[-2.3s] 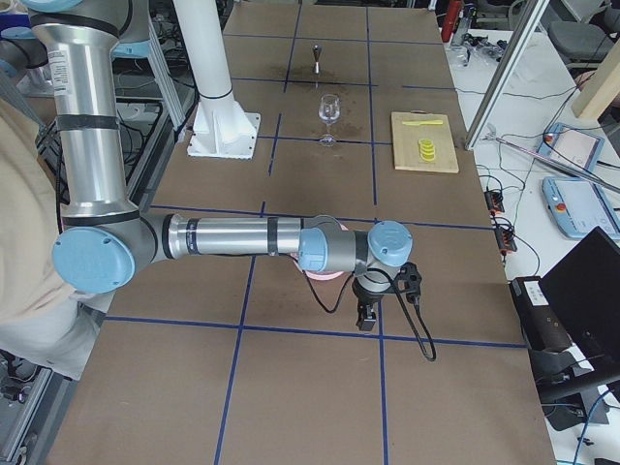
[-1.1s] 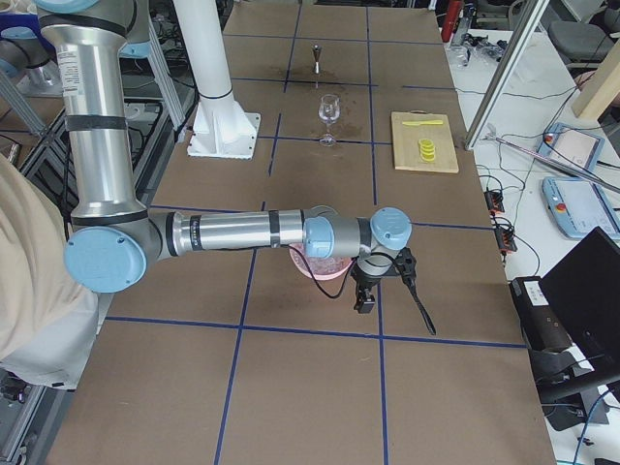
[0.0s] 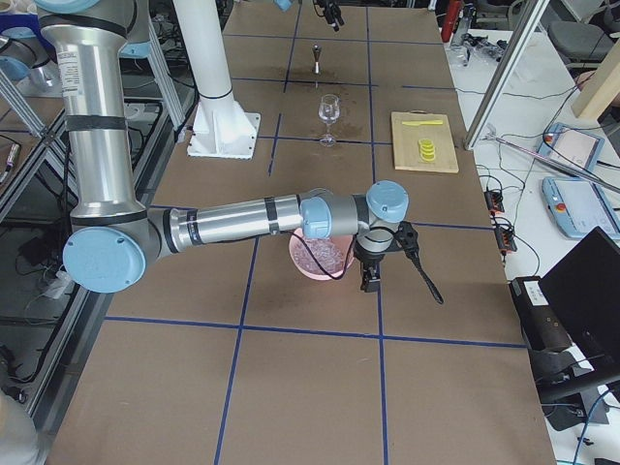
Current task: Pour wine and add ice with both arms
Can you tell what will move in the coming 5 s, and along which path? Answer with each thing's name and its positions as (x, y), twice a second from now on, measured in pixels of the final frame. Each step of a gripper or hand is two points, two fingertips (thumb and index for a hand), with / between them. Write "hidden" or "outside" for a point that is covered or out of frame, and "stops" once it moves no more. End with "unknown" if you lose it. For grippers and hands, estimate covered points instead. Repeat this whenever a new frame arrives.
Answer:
robot's left gripper: (343, 22)/(338, 28) (339, 27)/(334, 33) (332, 30)/(326, 39) (328, 32)/(322, 42) (323, 38)/(317, 48) (321, 45)/(315, 54) (323, 47)/(318, 57) (324, 50)/(320, 61) (324, 52)/(321, 61) (323, 55)/(320, 63) (321, 58)/(319, 64)

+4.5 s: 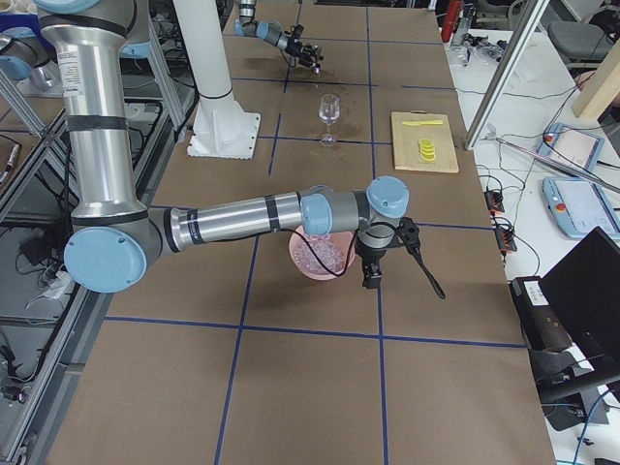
steel jigger: (317, 59) (317, 59) (317, 59) (317, 59) (317, 59) (317, 59) (317, 58) (317, 57) (320, 61) (323, 65) (326, 69)
robot's left gripper: (322, 56)/(319, 63) (321, 58)/(319, 64) (322, 56)/(320, 61) (323, 54)/(321, 59) (321, 57)/(319, 61) (319, 58)/(319, 61) (319, 56)/(318, 58) (321, 57)/(319, 59) (325, 61)/(324, 64) (328, 64)/(326, 67) (332, 69)/(330, 72)
robot's right gripper: (358, 254)/(366, 284) (359, 254)/(366, 283) (359, 254)/(366, 283) (359, 254)/(366, 284) (359, 254)/(366, 284) (359, 254)/(366, 284) (360, 252)/(368, 281) (361, 249)/(370, 279) (363, 239)/(372, 268) (358, 210)/(365, 238) (349, 199)/(357, 225)

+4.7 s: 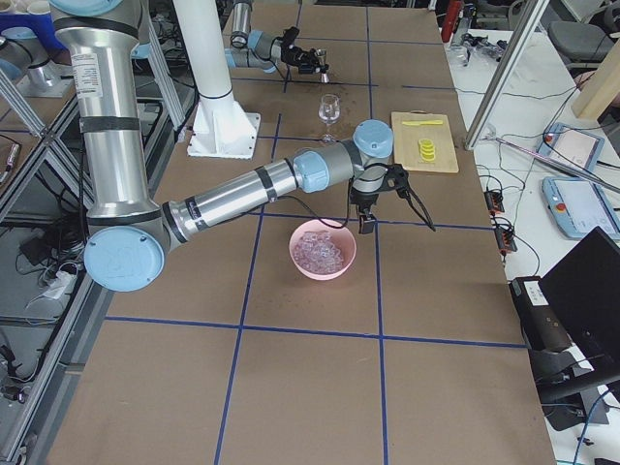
steel jigger: (324, 66) (328, 71) (332, 75) (334, 78) (336, 80) (337, 82) (338, 81) (338, 74) (337, 61) (336, 51) (334, 48)
robot's left gripper: (329, 65)/(327, 69) (335, 72)/(332, 76) (340, 77)/(338, 82) (342, 82)/(339, 87) (343, 83)/(340, 89) (345, 81)/(343, 86) (347, 79)/(345, 83) (347, 77)/(345, 81) (348, 67)/(346, 72) (345, 51)/(344, 56) (341, 39)/(340, 43)
robot's right gripper: (355, 204)/(362, 231) (347, 199)/(354, 225) (343, 203)/(351, 229) (343, 203)/(350, 229) (343, 203)/(350, 229) (342, 203)/(350, 230) (343, 205)/(350, 232) (345, 215)/(352, 242) (347, 216)/(354, 242) (342, 207)/(347, 233) (340, 209)/(345, 235)

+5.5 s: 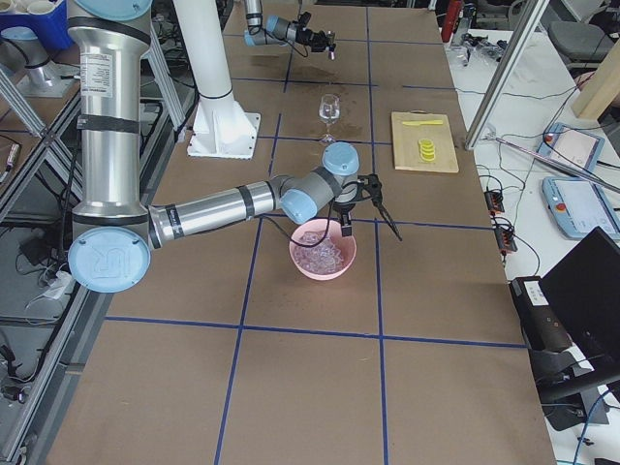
steel jigger: (331, 46) (327, 51) (322, 55) (317, 60) stops
robot's left gripper: (336, 43)/(334, 46) (326, 55)/(324, 57) (323, 58)/(321, 60) (321, 60)/(319, 62) (321, 60)/(319, 63) (321, 59)/(317, 64) (318, 53)/(309, 61) (310, 43)/(297, 51) (314, 29)/(302, 36) (342, 16)/(332, 25) (353, 9)/(343, 16)
robot's right gripper: (340, 207)/(345, 232) (340, 206)/(345, 232) (340, 205)/(345, 230) (340, 204)/(345, 230) (340, 203)/(345, 229) (340, 203)/(345, 229) (339, 204)/(344, 230) (338, 206)/(342, 232) (337, 217)/(340, 243) (327, 226)/(329, 252) (322, 232)/(322, 256)

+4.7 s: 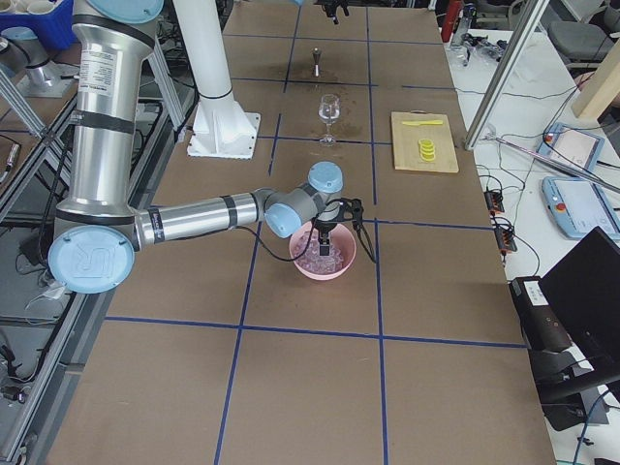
clear ice cube: (325, 255) (325, 250) (326, 245) (327, 241) (332, 201) (337, 156) (337, 118) (326, 96) (327, 92) (328, 100) (329, 112)
robot's left gripper: (347, 13)/(337, 21) (354, 8)/(344, 15) (355, 7)/(345, 14) (355, 1)/(347, 7) (349, 1)/(344, 7) (346, 5)/(342, 10) outside/(349, 1) outside stops
robot's right gripper: (324, 227)/(324, 252) (322, 235)/(322, 259) (322, 246)/(322, 260) (326, 236)/(326, 243) (345, 198)/(346, 205) (347, 147)/(347, 153) (335, 110)/(334, 116) (326, 92)/(324, 97) (326, 88)/(324, 94) (327, 88)/(325, 94) (329, 82)/(325, 101)

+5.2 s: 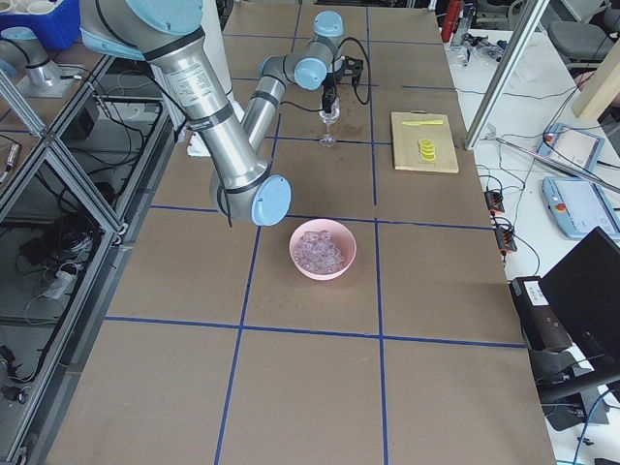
hand on the right: outside outside outside outside (59, 337)/(68, 343) (73, 304)/(81, 310) (52, 243)/(62, 251) (26, 179)/(40, 189) (53, 161)/(65, 169) (85, 146)/(93, 153) (116, 131)/(120, 137)
robot's right gripper: (333, 93)/(328, 113) (350, 149)/(351, 172) (368, 235)/(377, 263) (361, 293)/(373, 327) (357, 301)/(370, 335) (356, 302)/(368, 336) (362, 293)/(372, 326) (359, 293)/(368, 326) (357, 288)/(365, 322) (356, 285)/(364, 318) (358, 282)/(367, 314)

